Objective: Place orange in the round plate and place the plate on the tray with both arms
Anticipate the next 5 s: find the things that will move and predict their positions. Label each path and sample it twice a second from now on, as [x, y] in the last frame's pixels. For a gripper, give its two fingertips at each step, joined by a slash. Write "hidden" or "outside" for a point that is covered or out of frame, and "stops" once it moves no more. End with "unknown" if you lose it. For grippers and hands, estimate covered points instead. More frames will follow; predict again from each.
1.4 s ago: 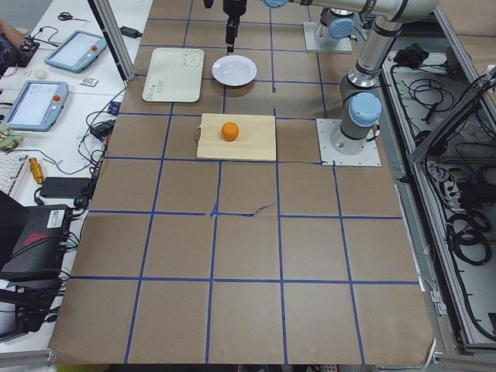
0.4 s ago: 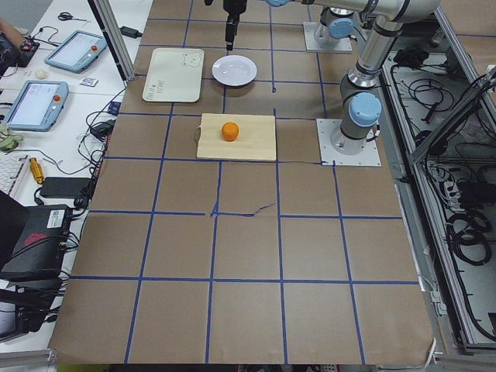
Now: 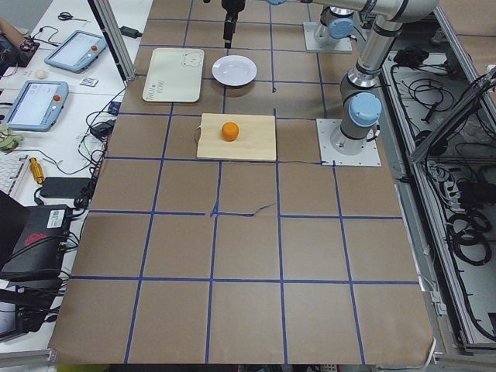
orange: [230, 131] [230, 131] [230, 131] [230, 131] [230, 131] [231, 122] [231, 100] [232, 77] [233, 70] stops
robot's left gripper: [228, 50]/[232, 36] [227, 52]/[231, 37] [226, 73]/[230, 59] [224, 111]/[228, 96] [226, 133]/[232, 118] [228, 138]/[233, 125] [223, 124]/[225, 112] [231, 85]/[229, 75] [239, 70]/[234, 60] [238, 70]/[233, 57] [231, 61]/[226, 46]

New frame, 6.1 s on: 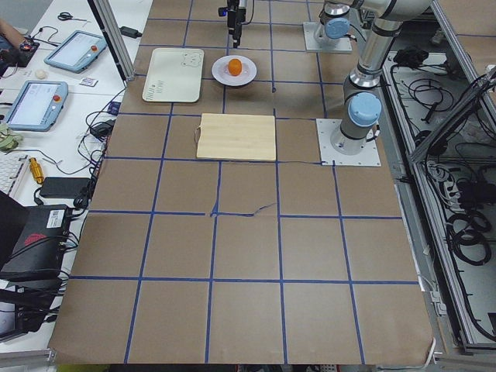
orange: [236, 67] [236, 67] [236, 67] [236, 67] [236, 68] [236, 68] [236, 68] [236, 68] [236, 68] [226, 63] [210, 57]
round white plate: [234, 71] [234, 71] [234, 71] [234, 71] [234, 71] [234, 71] [234, 71] [234, 70] [235, 70] [225, 65] [208, 58]
robot's left gripper: [232, 35]/[235, 19] [221, 42]/[224, 27] [226, 44]/[228, 30] stops
robot's right gripper: [236, 50]/[239, 47] [238, 60]/[241, 59] [239, 61]/[241, 60] [238, 60]/[241, 59] [237, 59]/[241, 58] [240, 62]/[243, 60] [242, 66]/[245, 64] [242, 68]/[245, 66] [242, 67]/[243, 67] [236, 63]/[236, 63] [227, 56]/[228, 56]

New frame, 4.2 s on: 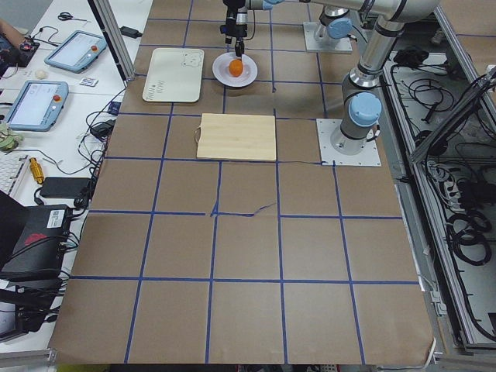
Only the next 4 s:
orange: [236, 67] [220, 61] [204, 54] [188, 58] [175, 69] [173, 71] [172, 73] stops
round white plate: [235, 70] [219, 63] [202, 56] [187, 60] [175, 69] stops
robot's right gripper: [241, 66]/[241, 66] [233, 60]/[234, 60] [218, 53]/[218, 53] [191, 55]/[192, 55] [185, 62]/[187, 62] [182, 53]/[189, 52] [192, 26]/[198, 19] outside outside

